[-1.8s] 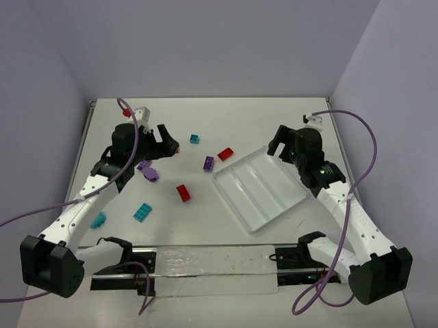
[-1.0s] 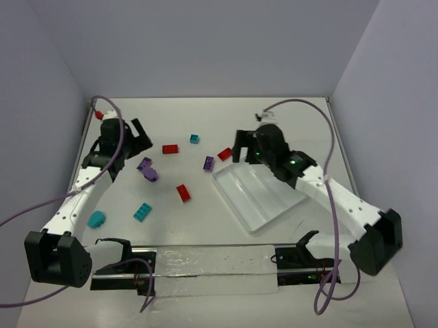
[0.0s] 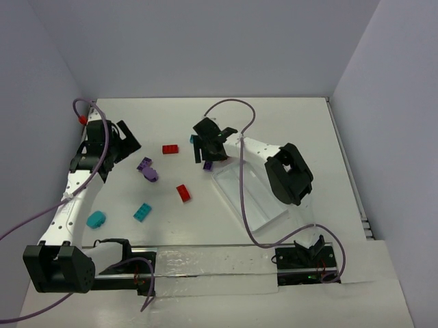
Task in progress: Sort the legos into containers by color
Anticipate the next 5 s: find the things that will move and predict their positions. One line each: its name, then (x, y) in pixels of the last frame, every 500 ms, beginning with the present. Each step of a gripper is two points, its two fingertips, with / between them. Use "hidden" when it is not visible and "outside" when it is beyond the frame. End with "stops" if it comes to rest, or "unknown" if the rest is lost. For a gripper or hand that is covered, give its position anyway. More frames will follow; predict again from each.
dark purple rectangular brick: (209, 164) (208, 164) hidden hidden (265, 165) hidden (265, 165) (265, 165) hidden hidden (265, 165)
red rectangular brick: (183, 193) (183, 193) (183, 193) (183, 193) (183, 193) (183, 193) (183, 193) (212, 173) (242, 161) (244, 173) (244, 173)
robot's left gripper: (117, 155)/(137, 143) (117, 157)/(137, 145) (121, 163)/(141, 151) (123, 162)/(142, 150) (122, 162)/(142, 150) (116, 161)/(136, 148) stops
robot's right gripper: (200, 161)/(217, 159) (203, 164)/(211, 163) (220, 144)/(229, 144) (266, 157)/(274, 160) (258, 153)/(273, 157) (179, 174)/(200, 166) (175, 195)/(189, 187) (183, 176)/(192, 172) (240, 163)/(249, 163) (236, 166)/(254, 167) (216, 139)/(235, 140)

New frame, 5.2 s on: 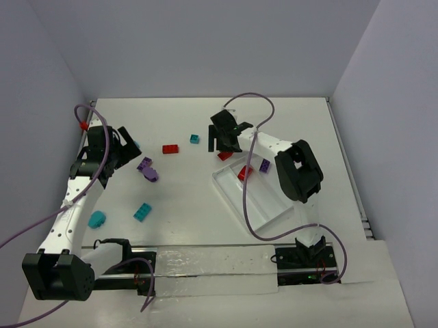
red rectangular brick: (225, 154) (223, 154) (220, 155) (219, 156) (216, 156) hidden (251, 178) (250, 182) stops
robot's left gripper: (117, 161)/(137, 149) (117, 161)/(137, 149) (117, 161)/(137, 149) (117, 162)/(137, 149) (117, 162)/(137, 149) (120, 163)/(141, 151) (131, 163)/(152, 153) (151, 152)/(171, 145) (161, 140)/(181, 133) (163, 141)/(181, 134) (173, 156)/(192, 151)
robot's right gripper: (213, 150)/(233, 150) (212, 153)/(231, 154) (207, 150)/(226, 149) (213, 156)/(227, 155) (205, 147)/(213, 146) (244, 161)/(252, 161) (247, 172)/(258, 173) (245, 170)/(262, 172) (244, 165)/(264, 168) (243, 167)/(263, 169) (241, 168)/(262, 170)

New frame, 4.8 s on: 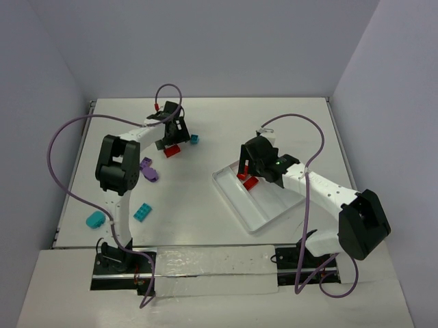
red rectangular brick: (172, 150) (177, 153) (180, 155) (259, 176) (260, 180) (259, 190) stops
purple oval brick: (151, 174) (151, 174) (151, 174) hidden hidden hidden (151, 174) (151, 174) (151, 174) (153, 174) (188, 162)
robot's left gripper: (166, 148)/(185, 142) (174, 158)/(190, 154) (178, 157)/(185, 156) (232, 164)/(239, 165) (255, 186)/(262, 188) (252, 186)/(265, 191) (227, 174)/(240, 177) (145, 168)/(165, 158) (141, 176)/(158, 165) (147, 173)/(155, 167) (178, 163)/(188, 159)
robot's right gripper: (242, 167)/(263, 169) (241, 170)/(261, 171) (242, 169)/(263, 171) (270, 151)/(292, 158) (283, 153)/(305, 162) (284, 153)/(306, 162) (283, 153)/(306, 162) (262, 155)/(285, 161) stops

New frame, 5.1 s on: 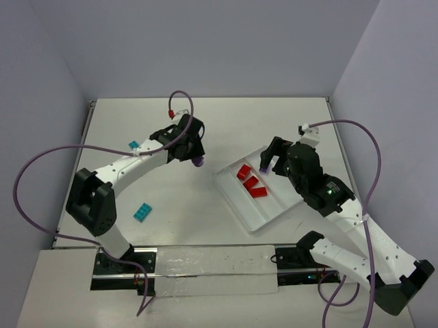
purple oval brick: (196, 159) (248, 157) (273, 173) (276, 178) stops
purple rectangular brick: hidden hidden (144, 165) (144, 165) (144, 165) (144, 165) (144, 165) (146, 165) (155, 166) (159, 166) (186, 159)
robot's left gripper: (191, 155)/(201, 152) (248, 153)/(258, 152) (272, 167)/(281, 167) (265, 167)/(280, 167) (176, 149)/(197, 145) (137, 163)/(157, 158) (134, 163)/(154, 158) (142, 163)/(158, 157) (150, 167)/(167, 161) (156, 166)/(163, 164) (188, 149)/(196, 148)
robot's right gripper: (263, 153)/(286, 159) (275, 151)/(298, 159) (277, 152)/(299, 161) (277, 153)/(299, 161) (276, 152)/(299, 160) (274, 151)/(296, 159) (271, 150)/(293, 158) stops

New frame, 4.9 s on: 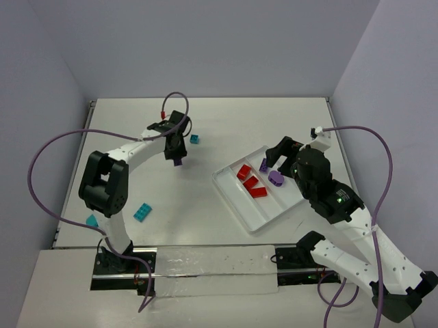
purple rectangular brick: (177, 159) (211, 159) (242, 164) (272, 175) (286, 185) (288, 189) stops
robot's left gripper: (174, 158)/(181, 156) (208, 151)/(216, 151) (252, 162)/(259, 162) (277, 176)/(284, 176) (284, 178)/(292, 179) (280, 179)/(293, 180) (238, 171)/(253, 173) (173, 154)/(190, 150) (129, 159)/(147, 147) (121, 158)/(137, 145) (122, 154)/(138, 141)
robot's right gripper: (268, 150)/(290, 158) (271, 149)/(292, 158) (275, 149)/(296, 158) (279, 149)/(301, 158) (281, 150)/(302, 159) (281, 150)/(303, 159) (282, 147)/(303, 157) (279, 146)/(300, 155) (275, 147)/(296, 155) (270, 147)/(291, 155) (268, 147)/(290, 155)

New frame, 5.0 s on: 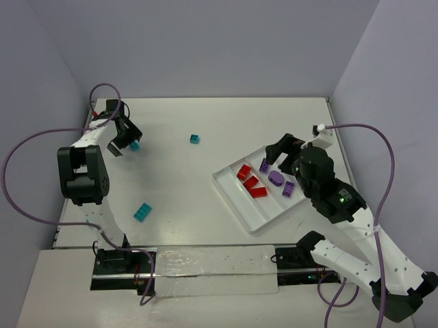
robot's left gripper: (122, 154)/(138, 141) (127, 155)/(140, 144) (130, 153)/(140, 144) (134, 149)/(141, 144) (132, 152)/(143, 143) (131, 149)/(144, 140) (134, 148)/(141, 143) (135, 148)/(141, 144) (192, 142)/(200, 140) (224, 170)/(231, 171) (224, 174)/(231, 175)

